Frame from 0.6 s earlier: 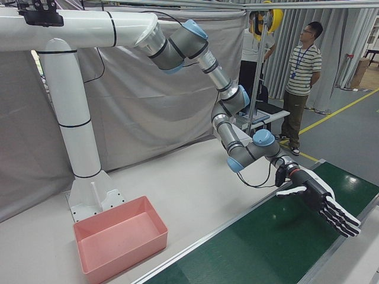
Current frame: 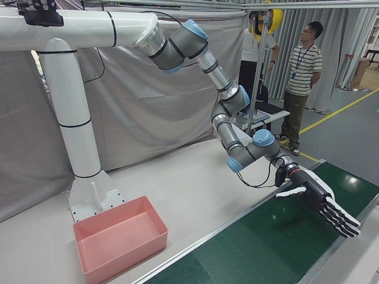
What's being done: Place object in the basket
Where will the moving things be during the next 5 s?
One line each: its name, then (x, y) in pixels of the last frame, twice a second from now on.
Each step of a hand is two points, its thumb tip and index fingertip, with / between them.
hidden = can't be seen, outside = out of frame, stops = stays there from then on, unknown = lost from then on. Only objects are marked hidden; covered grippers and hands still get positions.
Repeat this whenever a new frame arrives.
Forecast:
iced tea bottle with yellow cap: hidden hidden hidden hidden hidden hidden hidden hidden hidden (196, 279) (214, 268)
five-fingered robot hand: (277, 195)/(360, 224) (275, 192)/(359, 222) (274, 190)/(358, 219) (273, 188)/(357, 216) (272, 188)/(356, 216) (270, 189)/(353, 220) (267, 190)/(350, 223) (265, 191)/(346, 227) (264, 192)/(346, 229) (263, 194)/(346, 231) (257, 199)/(340, 239)

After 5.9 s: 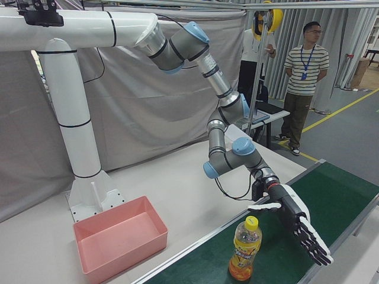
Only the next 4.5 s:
iced tea bottle with yellow cap: (245, 250) (260, 239) (272, 227) (255, 216) (238, 205) (221, 194) (177, 196) (135, 198) (132, 197) (104, 224)
five-fingered robot hand: (248, 207)/(329, 253) (247, 206)/(328, 252) (245, 205)/(324, 250) (231, 200)/(287, 230) (218, 195)/(251, 209) (205, 189)/(214, 189) (165, 184)/(164, 194) (127, 178)/(117, 198) (121, 178)/(114, 198) (109, 176)/(107, 215)

